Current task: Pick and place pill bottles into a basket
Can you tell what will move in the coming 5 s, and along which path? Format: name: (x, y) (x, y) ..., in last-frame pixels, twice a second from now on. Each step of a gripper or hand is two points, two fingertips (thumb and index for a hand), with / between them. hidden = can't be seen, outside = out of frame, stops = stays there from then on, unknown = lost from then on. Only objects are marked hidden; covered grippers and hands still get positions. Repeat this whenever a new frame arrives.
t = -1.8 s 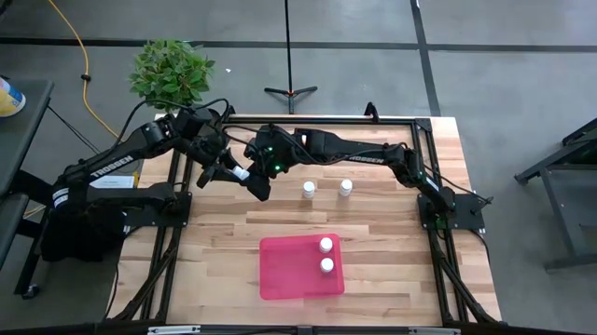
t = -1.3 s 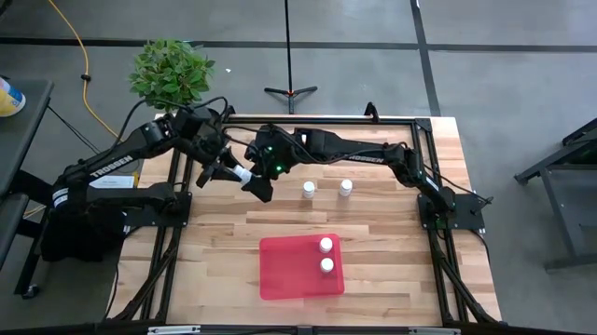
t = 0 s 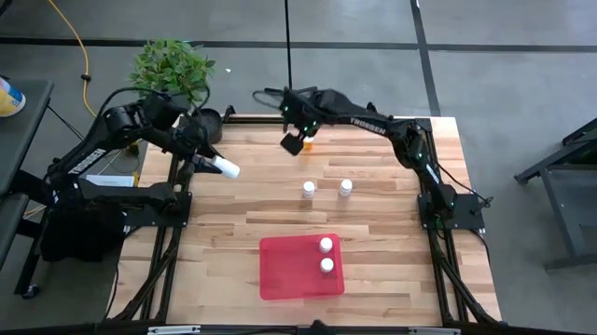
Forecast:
white pill bottle: (226, 167) (237, 190) (259, 217) (274, 233) (289, 243) hidden hidden hidden hidden hidden hidden
robot's left gripper: (224, 161)/(221, 173) (235, 184)/(233, 195) (258, 208)/(255, 221) (273, 225)/(270, 238) (289, 237)/(287, 249) (296, 235)/(295, 248) (297, 239)/(294, 251) (303, 255)/(299, 267) (301, 261)/(297, 274) (307, 268)/(301, 281) (312, 270)/(306, 283)
robot's right gripper: (291, 143)/(302, 130) (297, 128)/(308, 116) (313, 91)/(326, 79) (328, 81)/(341, 67) (335, 86)/(347, 72) (334, 91)/(345, 77) (345, 89)/(355, 74) (347, 92)/(358, 77) (346, 95)/(357, 79) (346, 94)/(357, 79) (344, 102)/(354, 86)

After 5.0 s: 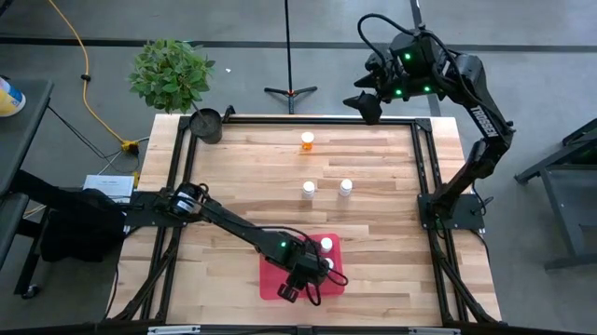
robot's left gripper: (312, 270)/(306, 283) (310, 266)/(304, 278) (311, 267)/(304, 282) (310, 260)/(303, 277) (309, 227)/(302, 246) (287, 163)/(288, 185) (256, 114)/(262, 136) (246, 98)/(252, 118) (268, 102)/(272, 118) (281, 111)/(284, 125) (289, 127)/(291, 137)
robot's right gripper: (344, 102)/(354, 86) (344, 105)/(353, 88) (344, 105)/(353, 88) (345, 107)/(354, 90) (345, 107)/(354, 90) (347, 109)/(355, 92) (348, 108)/(357, 92) (360, 108)/(369, 90) (374, 104)/(384, 87) (376, 105)/(387, 89) (377, 101)/(389, 86)

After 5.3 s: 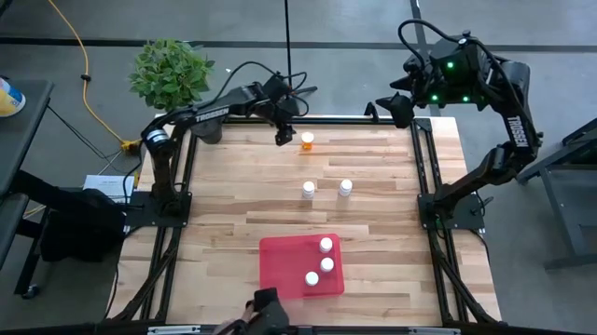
orange pill bottle: (307, 141) (307, 141) (307, 141) (307, 141) hidden hidden hidden hidden (309, 128) (305, 131) (295, 150)
human hand: (261, 318)/(251, 305) (275, 317)/(263, 305) (287, 315)/(274, 303) (291, 310)/(279, 299) (292, 309)/(280, 298) (292, 309)/(281, 298) (291, 311)/(281, 301) (292, 312)/(284, 303) (287, 321)/(279, 313) outside outside
robot's left gripper: (293, 121)/(296, 134) (297, 118)/(301, 136) (306, 127)/(309, 145) (308, 124)/(312, 141) (308, 128)/(311, 145) (307, 130)/(311, 147) (308, 133)/(310, 145) (309, 132)/(312, 143) (317, 119)/(319, 130) (306, 123)/(307, 134) (299, 141)/(298, 154)
robot's right gripper: (376, 102)/(389, 87) (371, 110)/(384, 95) stops

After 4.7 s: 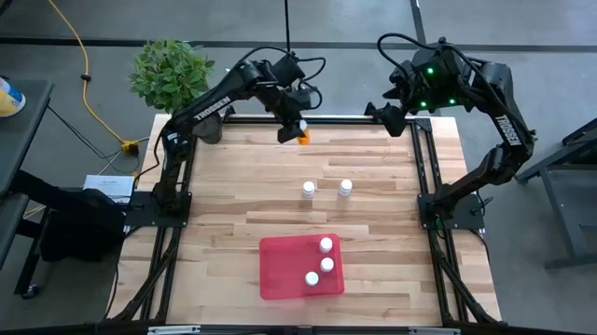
orange pill bottle: (302, 132) (291, 162) (281, 197) (282, 240) hidden hidden hidden hidden hidden (310, 252) (310, 252)
robot's left gripper: (303, 125)/(304, 137) (293, 153)/(290, 167) (285, 186)/(280, 201) (286, 228)/(281, 246) (295, 254)/(292, 272) (295, 253)/(293, 269) (306, 247)/(304, 263) (310, 240)/(309, 254) (312, 238)/(311, 244) (312, 223)/(312, 229) (295, 187)/(296, 194)
robot's right gripper: (371, 113)/(382, 97) (371, 115)/(381, 98) (371, 116)/(380, 99) (370, 119)/(379, 102) (369, 123)/(377, 105) (369, 130)/(375, 112) stops

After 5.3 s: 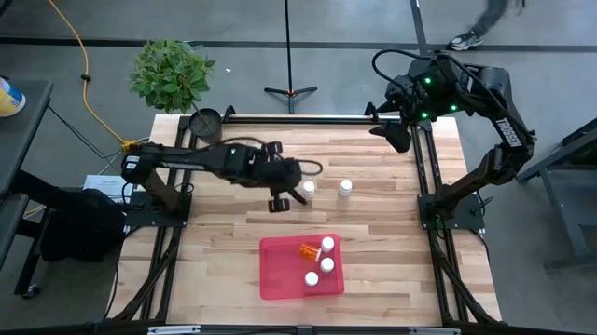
white pill bottle: (309, 190) (309, 190) (309, 190) (309, 190) (309, 190) (309, 190) (309, 190) (309, 190) (311, 188) (314, 176) (310, 161)
robot's left gripper: (290, 174)/(291, 181) (292, 160)/(295, 177) (302, 166)/(306, 184) (307, 175)/(310, 191) (309, 176)/(313, 192) (309, 175)/(312, 191) (309, 179)/(312, 195) (309, 185)/(311, 195) (311, 185)/(313, 195) (315, 170)/(316, 181) (309, 152)/(310, 164)
robot's right gripper: (370, 132)/(376, 112) (372, 130)/(380, 112) (373, 131)/(380, 112) (373, 131)/(379, 112) (373, 131)/(379, 111) (373, 131)/(379, 112) (373, 131)/(379, 112) (373, 131)/(379, 112) (373, 131)/(379, 112) (375, 131)/(382, 111) (399, 124)/(407, 104)

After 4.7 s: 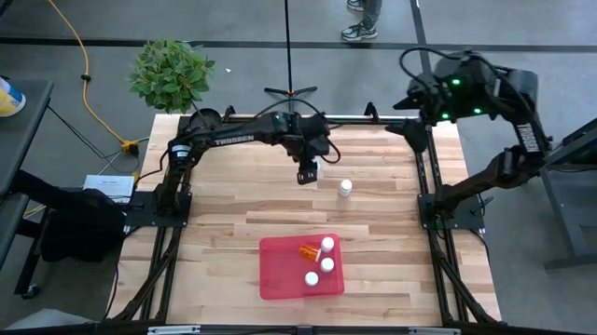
white pill bottle: (315, 168) (306, 155) (296, 178) (286, 200) (279, 224) (285, 256) (288, 263) (292, 265) (292, 271) (292, 274) hidden
robot's left gripper: (314, 161)/(316, 172) (305, 149)/(307, 160) (289, 163)/(288, 175) (286, 190)/(284, 203) (283, 215)/(281, 230) (286, 248)/(285, 262) (289, 256)/(288, 269) (292, 258)/(292, 271) (290, 265)/(290, 278) stops
robot's right gripper: (384, 129)/(391, 109) (399, 124)/(407, 105) stops

